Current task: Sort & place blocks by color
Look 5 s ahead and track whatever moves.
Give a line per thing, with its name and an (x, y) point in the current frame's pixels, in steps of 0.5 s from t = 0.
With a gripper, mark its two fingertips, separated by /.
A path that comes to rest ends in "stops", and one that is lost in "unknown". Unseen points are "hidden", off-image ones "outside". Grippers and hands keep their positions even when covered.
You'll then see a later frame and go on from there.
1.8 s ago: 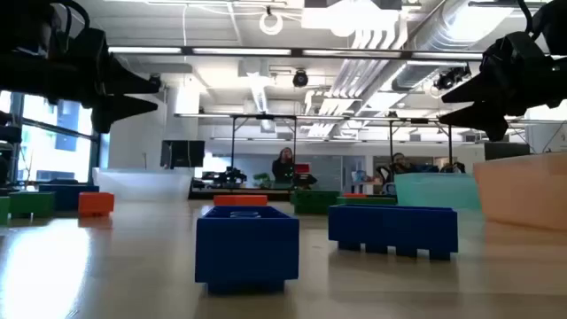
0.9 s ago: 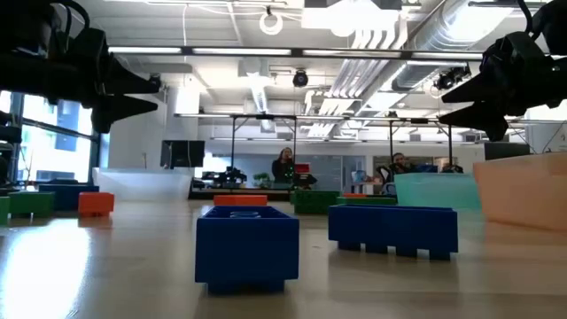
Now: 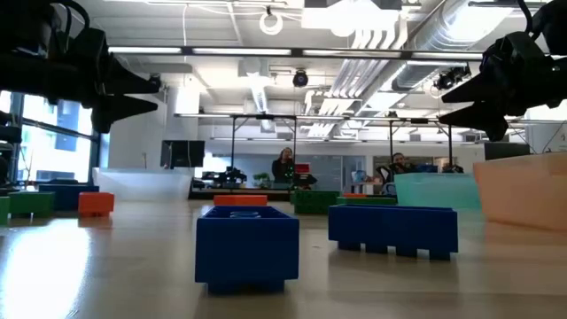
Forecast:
robot's left gripper: (161, 106)/(163, 92) (161, 106)/(163, 92) (161, 106)/(163, 92) (161, 105)/(163, 89) (160, 58)/(157, 36) (153, 31)/(157, 12) (137, 84)/(147, 73) (113, 117)/(125, 112) (98, 139)/(106, 136) (89, 162)/(92, 164) (85, 183)/(87, 187)

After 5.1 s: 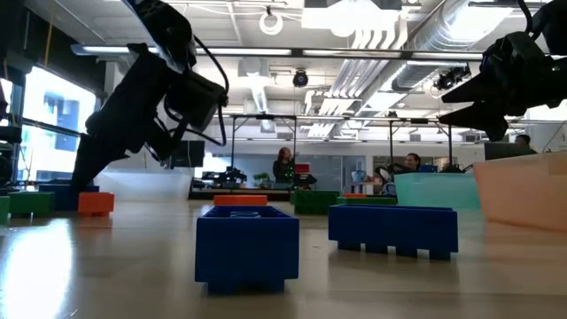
blue block: (68, 198) (68, 198) (103, 174) (147, 144) (176, 128) (166, 145) (162, 161) (159, 177) (159, 189) (163, 195) (163, 195)
robot's left gripper: (83, 186)/(84, 190) (90, 194)/(88, 196) (104, 181)/(103, 182) (169, 131)/(172, 130) (177, 116)/(181, 115) (161, 146)/(166, 146) (161, 161)/(166, 161) (159, 168)/(165, 168) (155, 167)/(168, 167) (164, 134)/(176, 131) (175, 104)/(186, 97)
robot's right gripper: (442, 104)/(439, 122) (442, 104)/(439, 122) (442, 104)/(439, 122) (442, 105)/(439, 121) (442, 105)/(439, 121) (442, 105)/(439, 121) (440, 99)/(441, 124) (437, 101)/(440, 125) (436, 58)/(432, 87) (438, 23)/(430, 53) (411, 2)/(403, 30)

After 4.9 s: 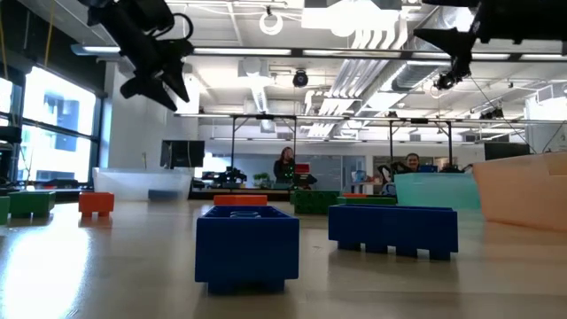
green block: (367, 209) (367, 209) (367, 209) (367, 209) (367, 209) (367, 209) (368, 199) (369, 174) (402, 132) (458, 100) (514, 102)
robot's left gripper: (175, 106)/(186, 99) (175, 105)/(186, 98) (182, 103)/(192, 95) (195, 93)/(204, 82) (198, 88)/(205, 74) stops
robot's right gripper: (417, 4)/(409, 32) (398, 31)/(391, 56) (388, 92)/(379, 110) (371, 137)/(362, 149) (373, 185)/(363, 186) (376, 217)/(366, 215) (372, 215)/(370, 216) (375, 176)/(374, 180) (403, 135)/(403, 135) (476, 102)/(477, 99) (536, 111)/(538, 110)

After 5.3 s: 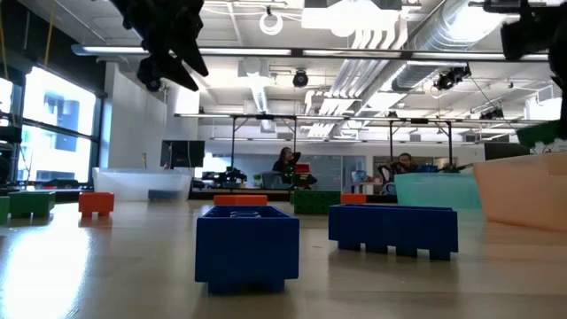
red block: (240, 206) (240, 206) (240, 206) (240, 206) (240, 206) (240, 206) (241, 205) (243, 205) (245, 205) (245, 201) (253, 179)
robot's left gripper: (199, 88)/(208, 76) (203, 82)/(213, 66) (212, 99)/(225, 82) (212, 132)/(227, 116) (217, 138)/(235, 124) (228, 127)/(246, 116) (237, 159)/(258, 151) (238, 161)/(258, 154) (238, 193)/(259, 187) (233, 202)/(253, 199) (242, 194)/(251, 191)
robot's right gripper: outside outside outside outside (538, 154)/(546, 172) (508, 155)/(515, 169) (491, 156)/(498, 169) (489, 156)/(496, 169) (489, 156)/(496, 169) (488, 155)/(495, 168) (461, 133)/(468, 153)

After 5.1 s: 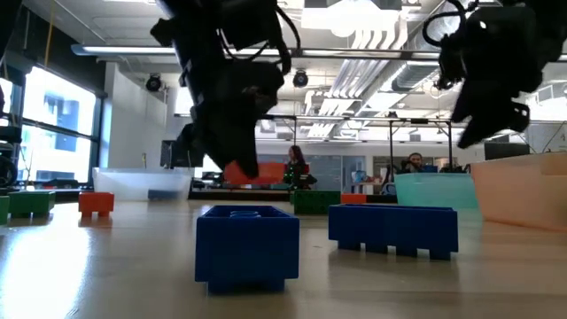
red block: (254, 175) (281, 88) (307, 30) (311, 17) (315, 7) (315, 5) (315, 6) (315, 7) (319, 27) (340, 80) (376, 124)
robot's left gripper: (250, 177)/(258, 173) (278, 96)/(282, 85) (306, 46)/(307, 32) (315, 23)/(315, 7) (314, 21)/(314, 6) (315, 22)/(315, 7) (317, 16)/(316, 1) (316, 19)/(316, 1) (310, 41)/(311, 13) (281, 88)/(285, 67) (268, 107)/(275, 93)
robot's right gripper: (447, 122)/(454, 145) (369, 25)/(369, 60) outside outside outside/(314, 3) outside/(314, 22) outside/(314, 12) outside/(314, 12) (315, 16)/(316, 30) (335, 82)/(342, 90) (370, 126)/(378, 130)

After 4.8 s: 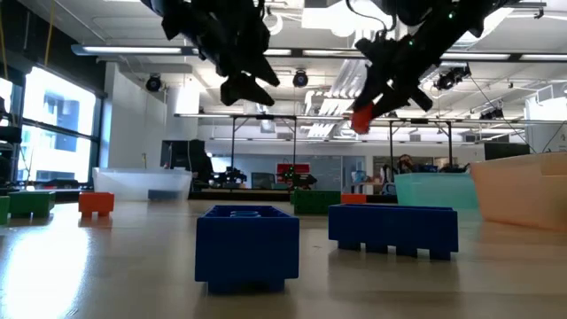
red block: (362, 118) (396, 134) (424, 158) (442, 179) (447, 186) (452, 191) stops
robot's left gripper: (272, 102)/(278, 87) (260, 115)/(268, 103) (256, 117)/(267, 107) (251, 121)/(263, 110) (224, 131)/(235, 122) (200, 113)/(210, 106) (156, 108)/(175, 99) (111, 101)/(141, 99) (66, 92)/(108, 91) (50, 113)/(95, 117) (35, 163)/(84, 165)
robot's right gripper: (357, 114)/(365, 119) (390, 136)/(399, 137) (425, 159)/(435, 160) (433, 186)/(443, 185) (430, 176)/(448, 174) (424, 152)/(439, 153) (417, 147)/(431, 149) (414, 147)/(427, 149) stops

